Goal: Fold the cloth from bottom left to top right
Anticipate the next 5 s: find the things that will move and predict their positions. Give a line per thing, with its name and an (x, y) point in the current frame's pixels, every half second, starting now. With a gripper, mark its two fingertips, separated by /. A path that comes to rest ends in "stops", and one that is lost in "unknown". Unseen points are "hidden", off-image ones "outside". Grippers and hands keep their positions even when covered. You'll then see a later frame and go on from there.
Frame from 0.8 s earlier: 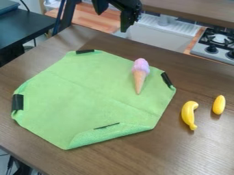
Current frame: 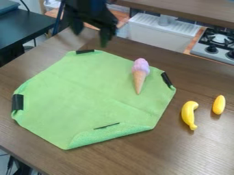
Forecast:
green cloth: (92, 98) (92, 98) (92, 98) (92, 98) (92, 98) (92, 98) (88, 99) (84, 99) (91, 97) (101, 94) (112, 90)
pink toy ice cream cone: (140, 74) (140, 74) (140, 74) (140, 74) (140, 74) (140, 74) (137, 75) (134, 76) stops
black robot gripper: (77, 34)/(103, 47) (44, 61)/(75, 64) (30, 93)/(62, 91) (17, 101)/(49, 97) (6, 104)/(39, 100) (1, 108)/(32, 105) (2, 109)/(21, 107) (7, 103)/(13, 103) (30, 80)/(35, 80) (68, 65)/(74, 65) (107, 49)/(112, 49)

